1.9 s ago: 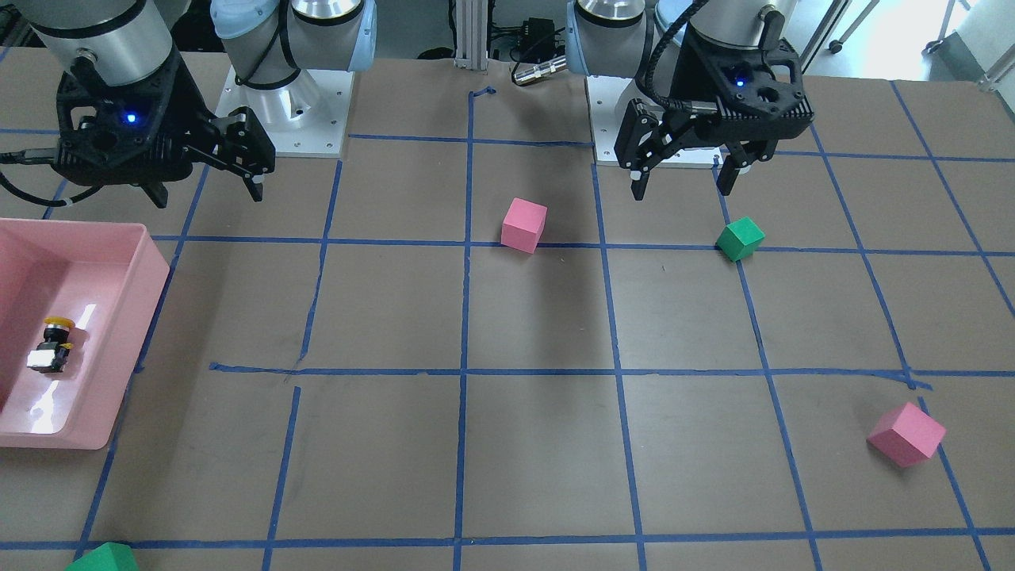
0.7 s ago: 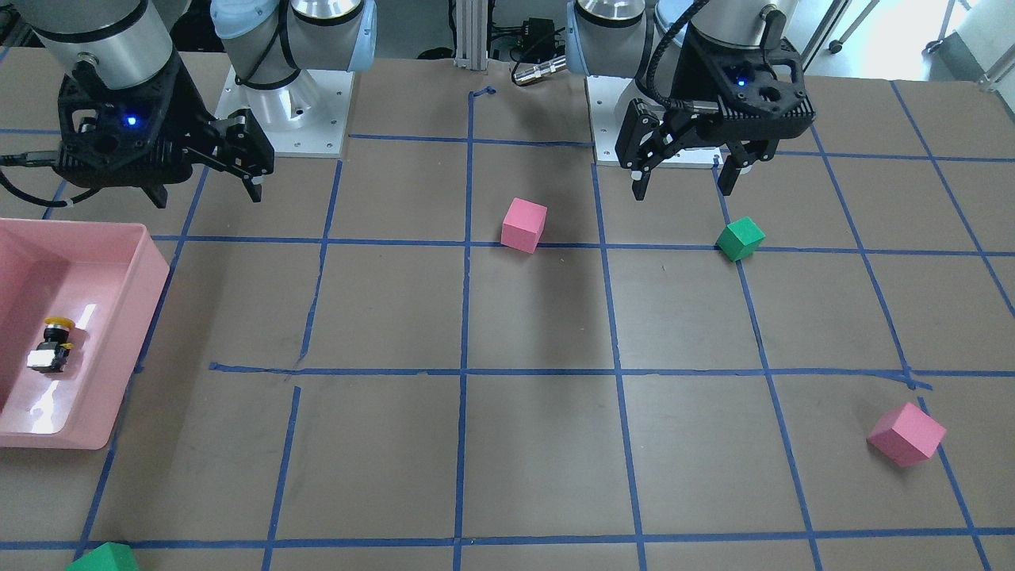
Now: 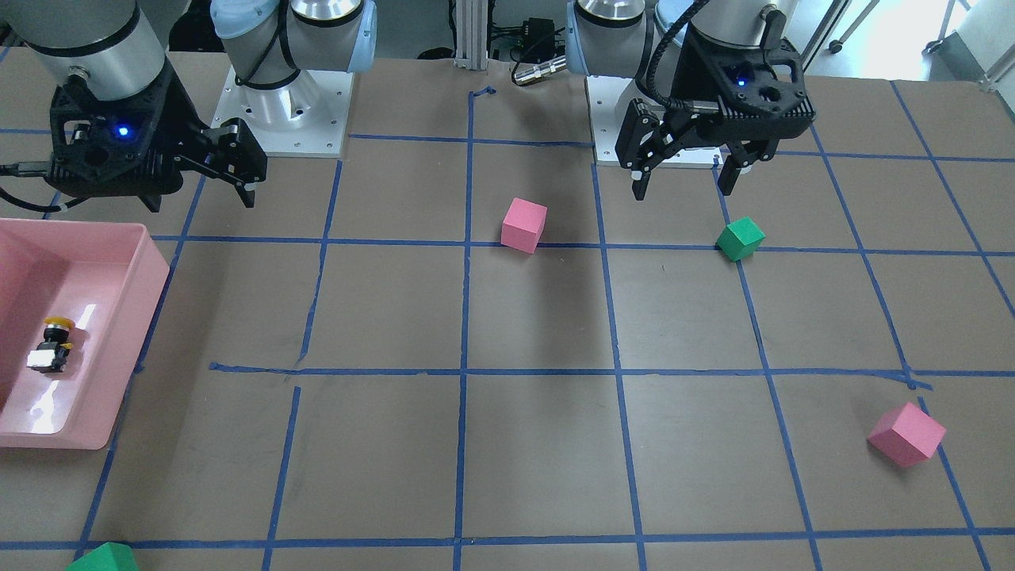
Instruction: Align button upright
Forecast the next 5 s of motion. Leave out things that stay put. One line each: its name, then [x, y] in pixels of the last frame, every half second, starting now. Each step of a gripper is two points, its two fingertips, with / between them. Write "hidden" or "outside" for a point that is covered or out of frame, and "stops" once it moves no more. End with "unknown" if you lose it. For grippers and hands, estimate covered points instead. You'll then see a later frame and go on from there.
yellow-capped push button: [52, 346] [52, 346] [52, 346] [52, 346] [52, 346] [52, 346] [52, 346] [52, 346] [46, 347] [23, 352] [14, 359]
robot's right gripper: [248, 201]/[161, 205] [235, 204]/[148, 206] [150, 229]/[66, 224] [38, 279]/outside [61, 298]/outside [83, 314]/[15, 303] [81, 320]/[17, 312] [87, 320]/[26, 313] [85, 322]/[38, 316] [61, 324]/[34, 320] [18, 319]/outside

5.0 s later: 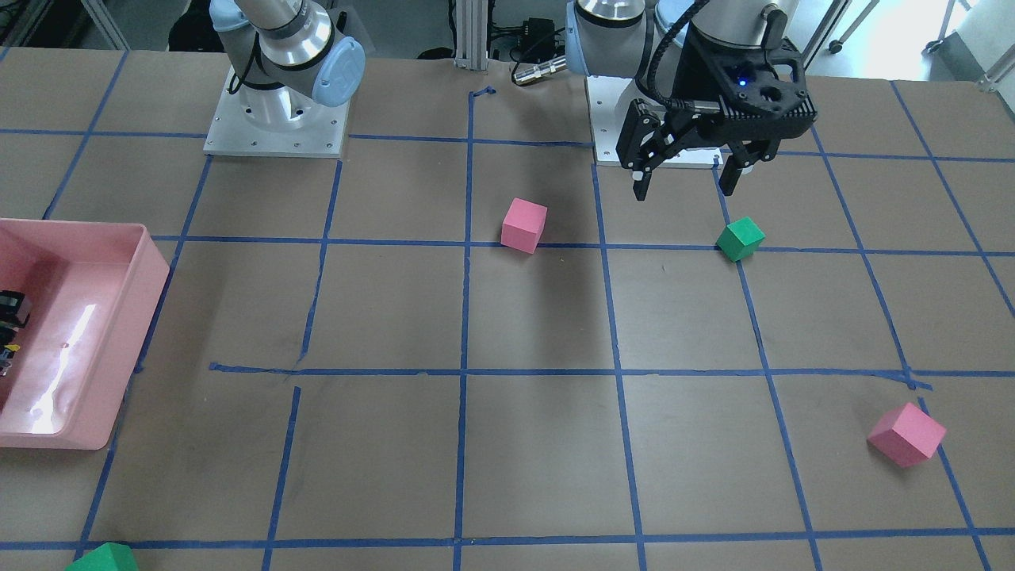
yellow-capped push button: [3, 357] [109, 380] [214, 403] [312, 422] [385, 428] [458, 435] [476, 435] stops
robot's left gripper: [724, 193]/[645, 199] [724, 194]/[644, 199] [726, 192]/[646, 198] [725, 193]/[645, 198] [725, 193]/[645, 198] [724, 193]/[645, 198] [723, 194]/[644, 199] [723, 194]/[644, 199] [724, 199]/[645, 205] [742, 228]/[663, 236] [708, 285]/[636, 293]
robot's right gripper: [21, 320]/outside [16, 311]/outside [162, 342]/[124, 346] [337, 384]/[305, 390] [437, 395]/[410, 398] [479, 403]/[453, 405] [481, 405]/[456, 407] [494, 398]/[455, 400] [503, 379]/[442, 389] [445, 344]/[379, 359] [353, 276]/[279, 291]

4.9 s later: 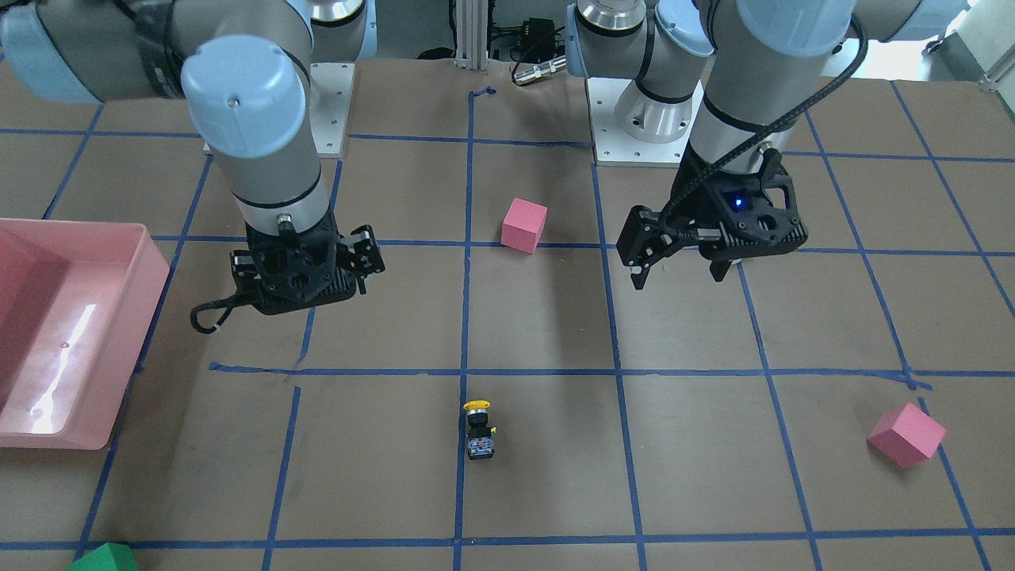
robot's left gripper: [714, 277]/[641, 286] [653, 330]/[586, 340] [603, 358]/[540, 369] [548, 372]/[489, 380] [513, 379]/[460, 380] [504, 389]/[452, 387] [498, 400]/[445, 398] [499, 405]/[447, 404] [498, 413]/[452, 413] [497, 418]/[458, 418] [490, 422]/[464, 421]
robot's right gripper: [359, 287]/[285, 302] [332, 231]/[254, 244] [326, 234]/[242, 246] [312, 228]/[225, 237] [300, 221]/[212, 230] [281, 207]/[194, 212] [280, 203]/[194, 202] stops

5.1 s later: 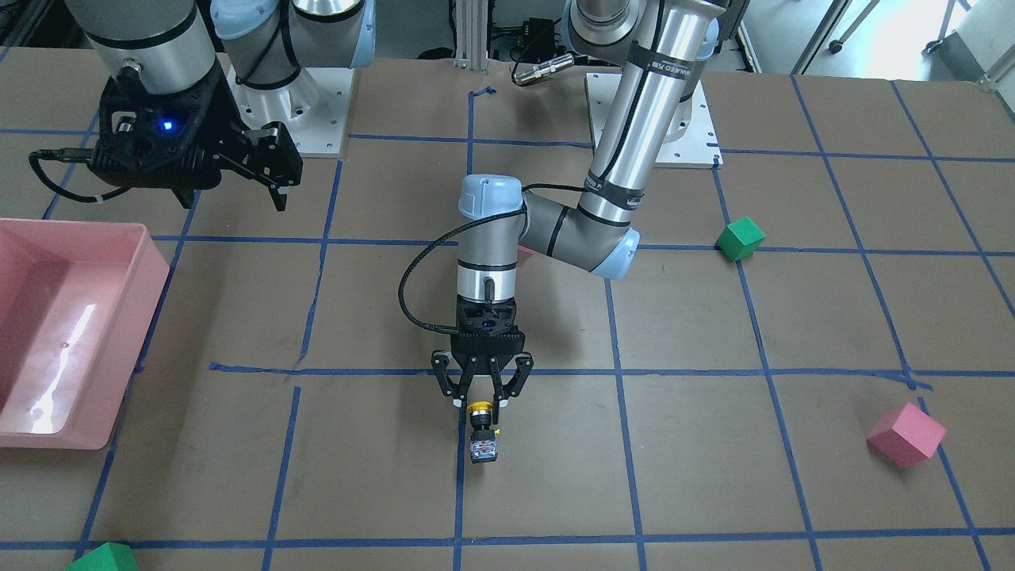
yellow-capped push button: [482, 433] [469, 403] [457, 373] [448, 352] [453, 357] [457, 362] stops
robot's left gripper: [493, 423]/[466, 423] [501, 402]/[474, 405] [478, 346]/[454, 357] [446, 335]/[432, 356] [453, 348]/[442, 370] [456, 345]/[445, 368] [475, 331]/[451, 383] [539, 329]/[495, 366] [641, 280]/[572, 287] [699, 195]/[621, 190] [719, 185]/[637, 177]

